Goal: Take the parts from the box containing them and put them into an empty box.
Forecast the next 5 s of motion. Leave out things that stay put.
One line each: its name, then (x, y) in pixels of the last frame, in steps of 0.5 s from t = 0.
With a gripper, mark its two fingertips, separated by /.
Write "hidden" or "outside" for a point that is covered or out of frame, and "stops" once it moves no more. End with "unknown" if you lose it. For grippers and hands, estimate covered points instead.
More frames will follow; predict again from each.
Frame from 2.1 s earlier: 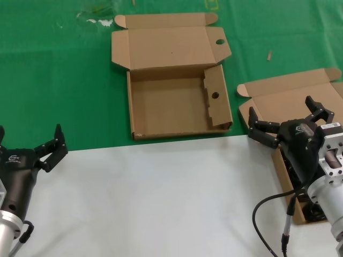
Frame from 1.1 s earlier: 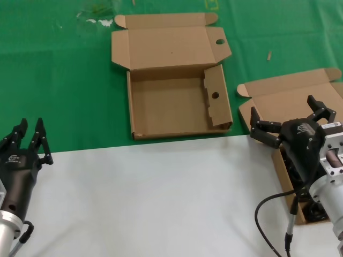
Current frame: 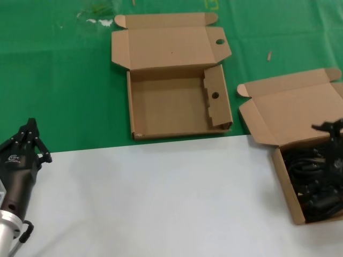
bundled black power cord: (320, 167) (320, 167) (320, 167) (319, 163) (318, 160) (307, 114) (210, 46) (178, 73) (171, 82) (169, 86) (168, 90)
robot's right gripper: (293, 183)/(313, 130) (330, 199)/(326, 144) (326, 190)/(318, 146) (319, 177)/(314, 153) (319, 170)/(316, 159) (304, 120)/(302, 111) (207, 54)/(206, 45) (169, 80)/(168, 73) (166, 88)/(165, 79) (178, 84)/(177, 65) (181, 89)/(186, 46)

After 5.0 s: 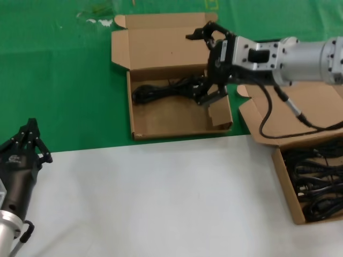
robot's left gripper: (28, 119)/(33, 119) (24, 120)/(37, 120) (15, 122)/(45, 121) (3, 126)/(54, 125) outside/(58, 127) stops
robot's right gripper: (181, 89)/(186, 46) (168, 94)/(187, 40) (169, 91)/(203, 42) (189, 90)/(235, 54) (224, 98)/(276, 78) (252, 110)/(307, 100) stops

